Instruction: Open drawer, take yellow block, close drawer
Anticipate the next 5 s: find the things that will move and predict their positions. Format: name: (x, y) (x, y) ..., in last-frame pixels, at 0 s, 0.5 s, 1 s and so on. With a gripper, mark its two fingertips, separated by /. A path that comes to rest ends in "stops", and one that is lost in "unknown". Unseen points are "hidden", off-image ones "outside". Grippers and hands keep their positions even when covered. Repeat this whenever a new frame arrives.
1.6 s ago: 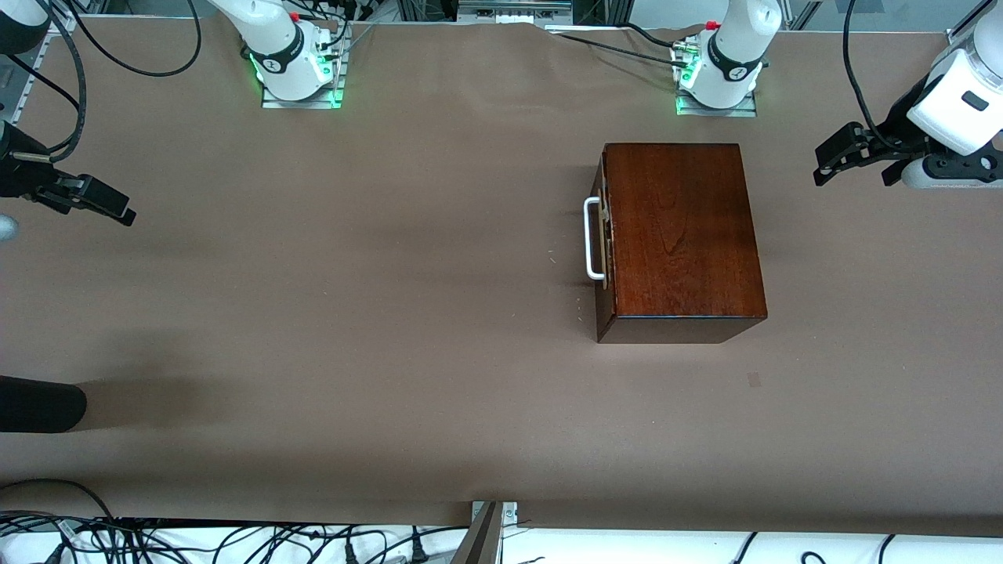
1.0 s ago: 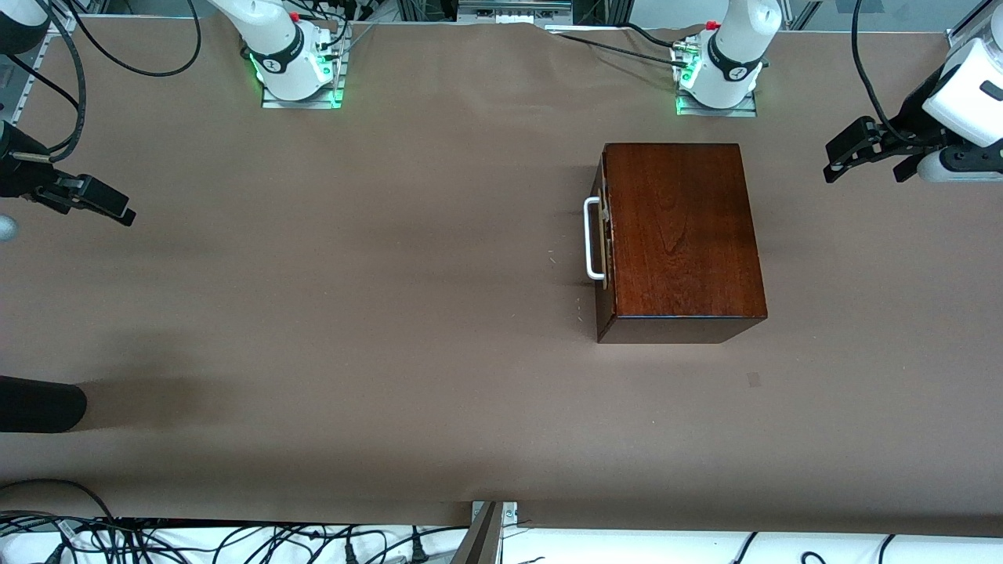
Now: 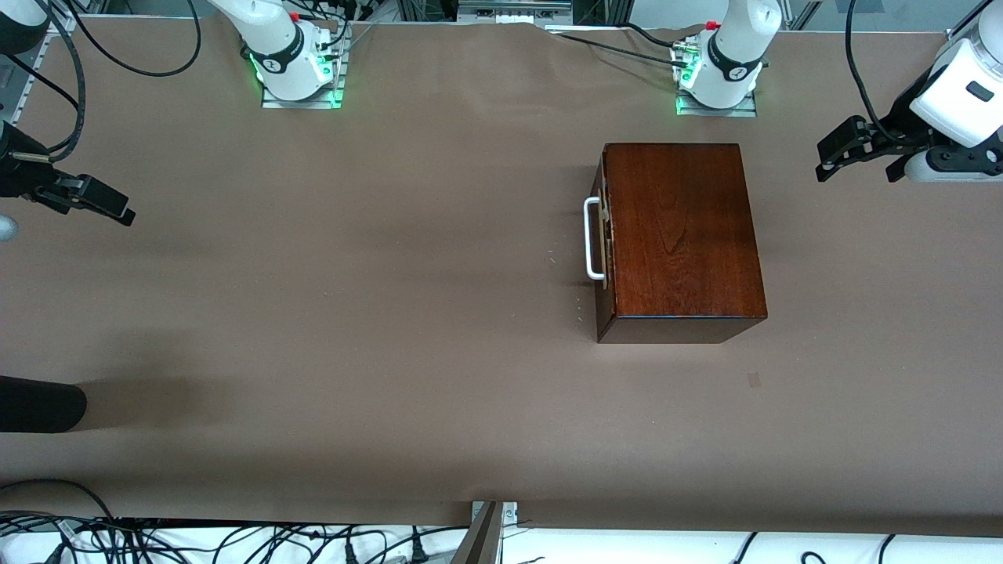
robot's left gripper: (821, 174)/(886, 175) (817, 176)/(882, 177) (799, 178)/(864, 181) (695, 182)/(759, 185) (569, 195)/(623, 195) (533, 219)/(580, 222) (543, 228)/(589, 231) (548, 233)/(593, 235) (551, 242)/(595, 243) (547, 246)/(590, 246) (539, 243)/(581, 241)

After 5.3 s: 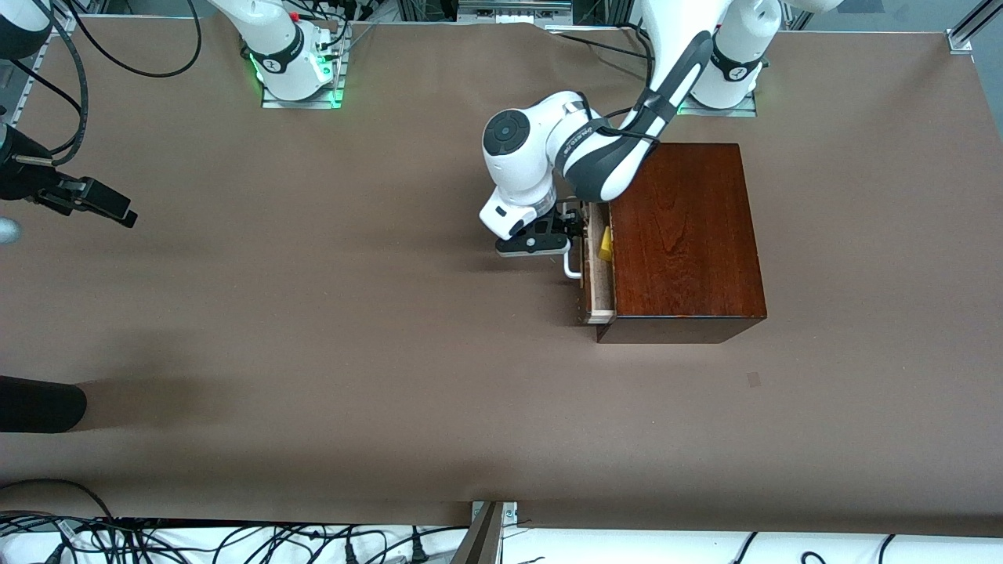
wooden drawer with white handle: (649, 240) (626, 240) (609, 240) (604, 240) (599, 240) stops
yellow block: (613, 244) (592, 243) (576, 243) (570, 243) (564, 243) stops
robot's left gripper: (525, 244)/(567, 241) (502, 245)/(544, 242) (485, 245)/(528, 241) (476, 245)/(519, 241) (474, 244)/(516, 241) (470, 233)/(513, 229) (476, 211)/(522, 205) (534, 200)/(589, 189) (685, 193)/(747, 188) (792, 184)/(853, 186) (802, 177)/(863, 179)
robot's right gripper: (73, 210)/(131, 222) (73, 210)/(131, 222) (73, 210)/(131, 222) (74, 210)/(131, 222) (75, 210)/(132, 222) (75, 210)/(132, 222) (76, 211)/(133, 222) (133, 212)/(191, 215) (217, 209)/(273, 202) (285, 192)/(342, 175) (376, 184)/(429, 156)

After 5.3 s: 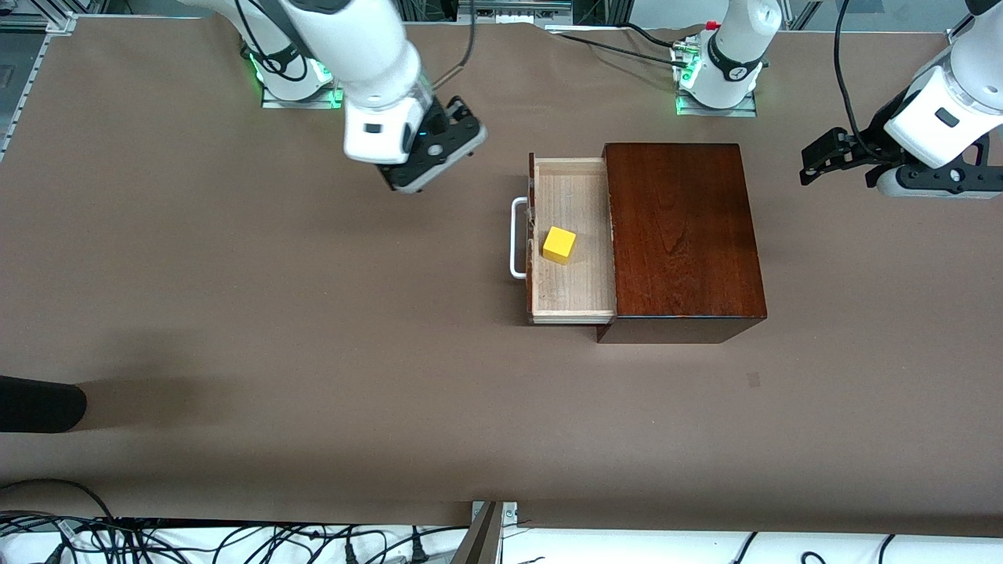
robot's left gripper: (804, 178)/(865, 180) (812, 182)/(875, 184) (812, 189)/(875, 190) (815, 190)/(878, 191) (821, 192)/(883, 193) stops
robot's right gripper: (418, 187)/(465, 154) (485, 192)/(520, 152) (521, 217)/(550, 176) (542, 239)/(566, 199) (547, 252)/(569, 214) (546, 259)/(567, 222) (551, 260)/(570, 224) (551, 265)/(567, 235) (554, 261)/(564, 240) (550, 249)/(561, 228) (536, 249)/(548, 227)

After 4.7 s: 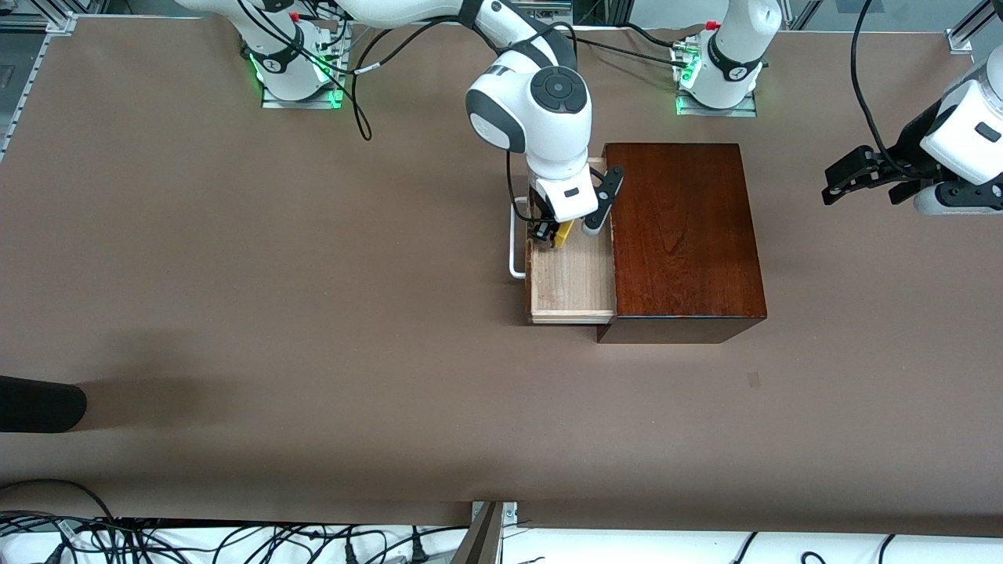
yellow block: (558, 230) (528, 243) (438, 256) (350, 271) (275, 279) (259, 279) (243, 280) (233, 281) (237, 283) stops
robot's left gripper: (826, 197)/(889, 197) (826, 198)/(888, 197) (818, 202)/(881, 202) (803, 202)/(866, 204) (786, 197)/(851, 202) (770, 195)/(834, 200) (703, 208)/(765, 206) (582, 207)/(638, 194) (517, 224)/(563, 202) (483, 232)/(519, 204) (475, 229)/(496, 209)
robot's right gripper: (549, 245)/(560, 223) (519, 259)/(534, 237) (430, 272)/(453, 250) (342, 289)/(370, 272) (269, 296)/(298, 285) (225, 283)/(253, 277) (220, 281)/(246, 279) (223, 286)/(248, 287) (229, 290)/(252, 290) stops

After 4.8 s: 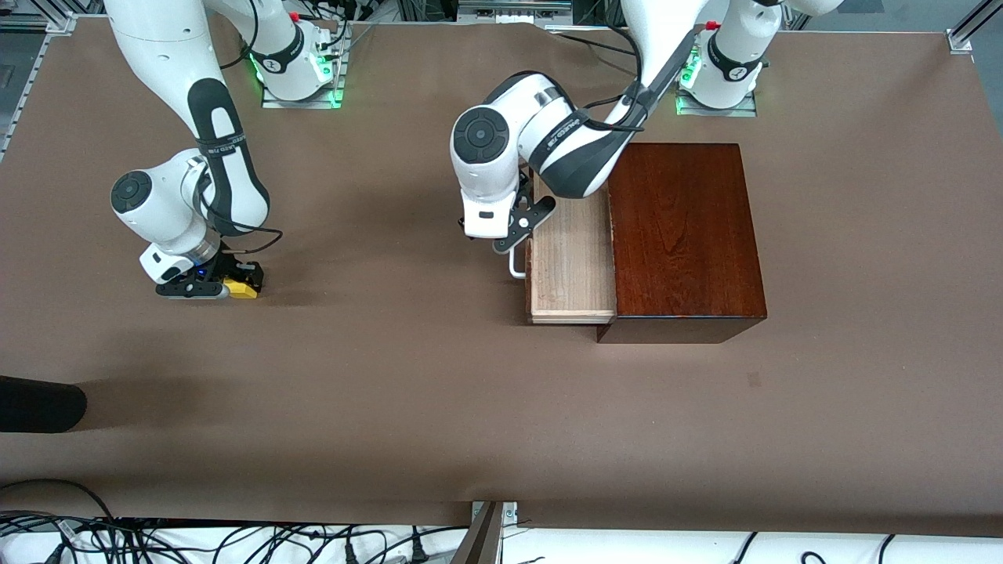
wooden drawer with white handle: (596, 240) (596, 240) (596, 240) (601, 240) (630, 241) (666, 240) stops
robot's left gripper: (480, 230)/(510, 204) (481, 225)/(489, 217) (498, 237)/(498, 236) (505, 245)/(506, 245) (534, 243)/(534, 243) (582, 250)/(582, 250) (573, 248)/(585, 240) (595, 227)/(641, 204) (713, 201)/(769, 195) (791, 201)/(854, 206) (792, 202)/(855, 208)
robot's right gripper: (233, 288)/(256, 288) (234, 289)/(260, 289) (240, 308)/(280, 305) (248, 315)/(289, 308) (236, 318)/(279, 312) (202, 286)/(250, 280) (124, 236)/(179, 231) (79, 213)/(139, 215) (70, 204)/(132, 210) stops

